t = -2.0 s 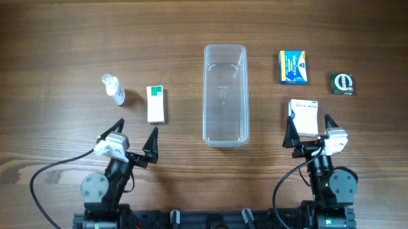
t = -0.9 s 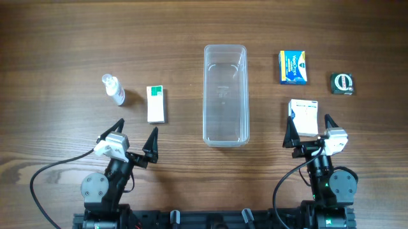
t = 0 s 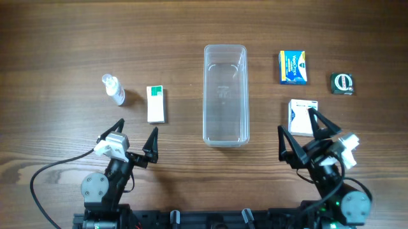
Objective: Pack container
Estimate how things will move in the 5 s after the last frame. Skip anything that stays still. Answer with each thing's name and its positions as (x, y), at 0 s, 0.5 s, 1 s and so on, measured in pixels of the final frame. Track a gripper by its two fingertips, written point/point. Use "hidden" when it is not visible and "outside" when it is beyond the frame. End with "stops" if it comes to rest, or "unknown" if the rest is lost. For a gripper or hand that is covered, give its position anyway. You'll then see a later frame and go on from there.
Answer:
blue and yellow VapoDrops box: (293, 67) (293, 67) (293, 67) (293, 68) (288, 66) (280, 62) (272, 58) (248, 73) (225, 90) stops
robot's right gripper: (283, 126)/(311, 109) (285, 46)/(318, 44) (280, 61)/(309, 59) (282, 68)/(310, 67) (281, 74)/(305, 72) (280, 69)/(300, 68) (271, 58)/(297, 57) (215, 76)/(240, 77) (212, 81)/(237, 81) (270, 59)/(308, 60) (288, 116)/(320, 116)

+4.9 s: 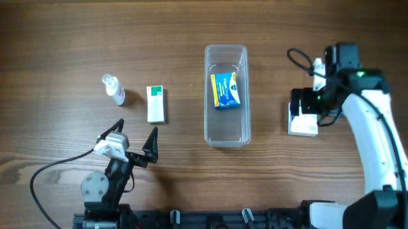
white box with blue markings: (303, 118) (303, 118) (304, 118) (305, 113) (299, 93) (241, 73) (227, 82) stops
robot's right gripper: (292, 109)/(325, 109) (285, 115)/(315, 114) (292, 119)/(322, 120) (291, 122)/(318, 123) (290, 96)/(311, 100) (218, 73)/(244, 71) (216, 83)/(240, 82) (250, 47)/(286, 46) (328, 59)/(358, 73) (349, 64)/(354, 95) (351, 68)/(353, 96)

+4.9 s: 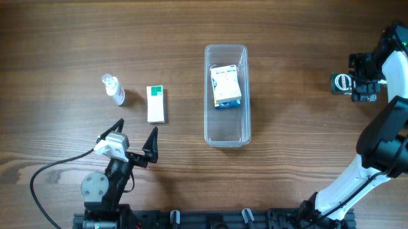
small dark green box with white ring: (342, 83) (342, 83) (342, 83) (342, 83) (344, 87) (306, 84) (268, 82) (229, 80) stops
robot's right gripper: (351, 69)/(353, 98) (346, 63)/(348, 91) (341, 70)/(345, 98) (338, 77)/(342, 102) (342, 78)/(346, 97) (336, 77)/(342, 93) (278, 38)/(295, 50) (230, 72)/(251, 74) (225, 73)/(244, 70) (233, 70)/(237, 69) (228, 74)/(231, 73)

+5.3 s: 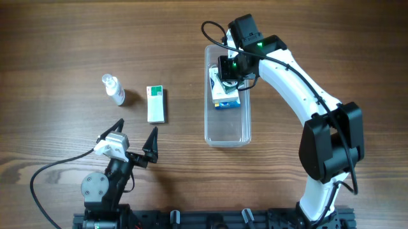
robot's left gripper: (123, 121)/(155, 128) (123, 121)/(155, 128) (123, 121)/(155, 128) (137, 120)/(167, 135) (134, 102)/(164, 116) (139, 96)/(173, 96) (136, 108)/(166, 104) (141, 111)/(169, 108) (143, 111)/(167, 109) (146, 112)/(164, 111) (148, 115)/(160, 114)
robot's right gripper: (221, 76)/(223, 76) (238, 45)/(265, 49) (350, 49)/(372, 76) stops

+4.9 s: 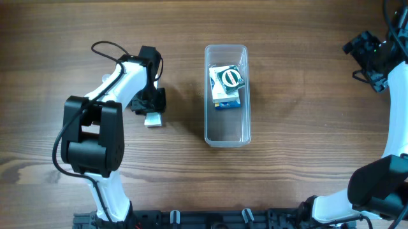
narrow white and green box: (152, 107) (189, 94) (232, 116) (232, 116) (232, 118) (232, 121) (231, 123) stops
robot's left gripper: (148, 115)/(160, 114) (184, 101)/(198, 101) (227, 119)/(241, 119) (227, 119)/(241, 118) (225, 121)/(242, 120) (163, 97)/(198, 91) (80, 79)/(117, 74) (93, 82)/(125, 82) (102, 89)/(125, 89) (107, 88)/(120, 88) (111, 90)/(118, 90)

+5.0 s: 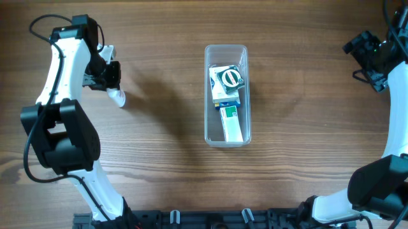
small white bottle with clear cap: (114, 92) (171, 77) (210, 105) (216, 120) stops
robot's left gripper: (111, 90)/(118, 90) (167, 78)/(176, 79) (213, 106)/(222, 106) (212, 118)/(220, 118) (212, 119)/(223, 118) (206, 100)/(222, 99) (117, 141)/(158, 148) (158, 146)/(192, 149) (162, 123)/(193, 135) (125, 127)/(157, 133) (119, 124)/(152, 132)

